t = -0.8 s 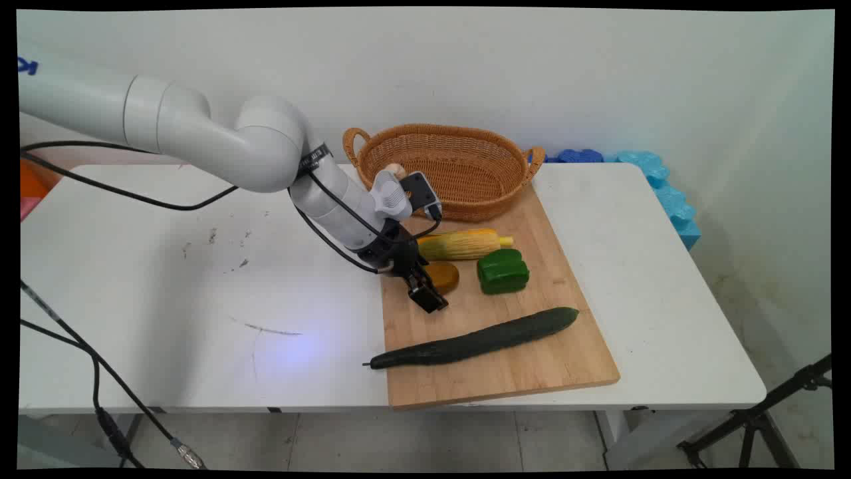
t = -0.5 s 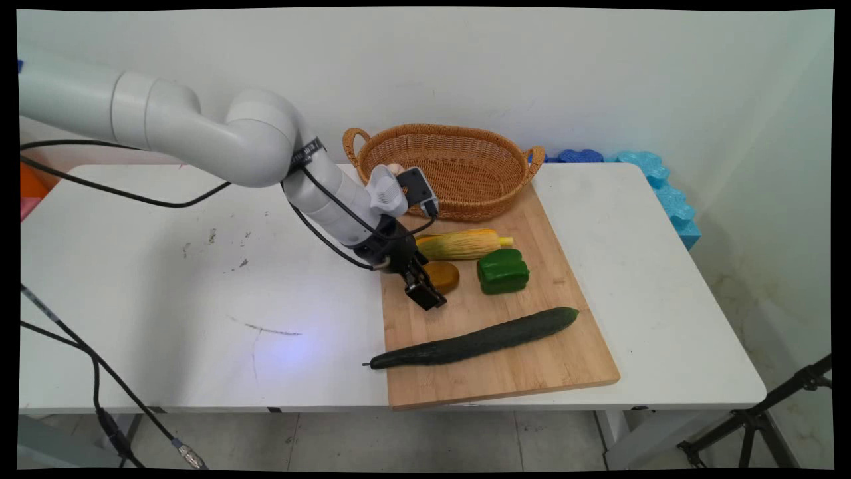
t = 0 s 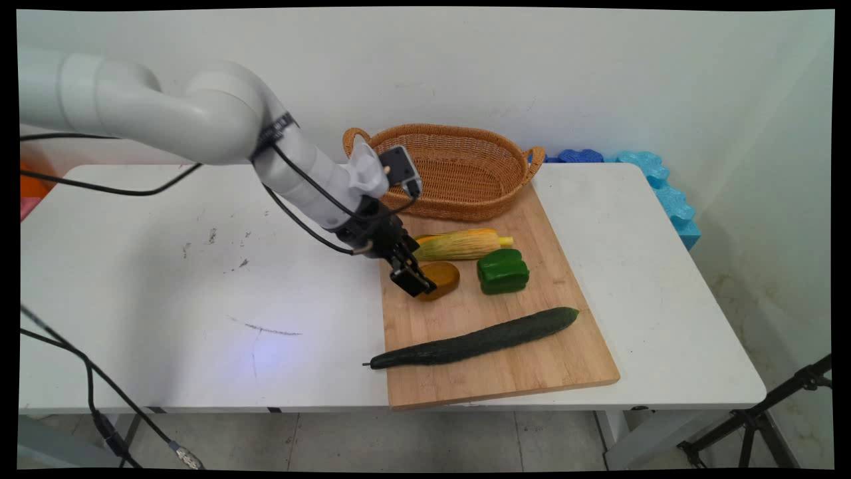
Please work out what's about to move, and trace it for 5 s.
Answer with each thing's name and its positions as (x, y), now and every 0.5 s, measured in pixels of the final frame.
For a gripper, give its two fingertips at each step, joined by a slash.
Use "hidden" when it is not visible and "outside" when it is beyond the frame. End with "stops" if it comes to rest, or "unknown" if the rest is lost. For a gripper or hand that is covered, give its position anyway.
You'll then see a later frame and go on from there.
long dark green cucumber: (475, 342) (475, 342) (475, 342) (475, 342) (475, 342) (475, 342) (475, 342) (476, 338) (476, 331) (477, 296) (479, 257)
black robot gripper: (428, 290)/(416, 247) (406, 276)/(395, 231) (419, 293)/(408, 247) (435, 311)/(423, 264) (453, 330)/(440, 282) (475, 348)/(463, 300) (489, 356)/(477, 313) (488, 350)/(481, 326) (488, 342)/(481, 320) (487, 305)/(481, 285) (487, 265)/(480, 245)

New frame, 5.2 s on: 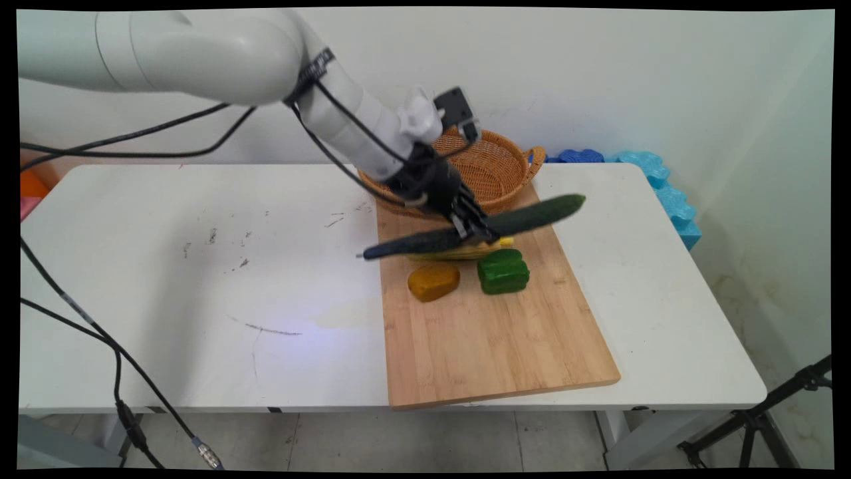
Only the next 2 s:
long dark green cucumber: (475, 230) (463, 186) (453, 152) (441, 149) (430, 162)
black robot gripper: (484, 238)/(479, 220) (471, 194)/(466, 175) (459, 160)/(456, 143) (446, 157)/(444, 140) (435, 170)/(433, 152)

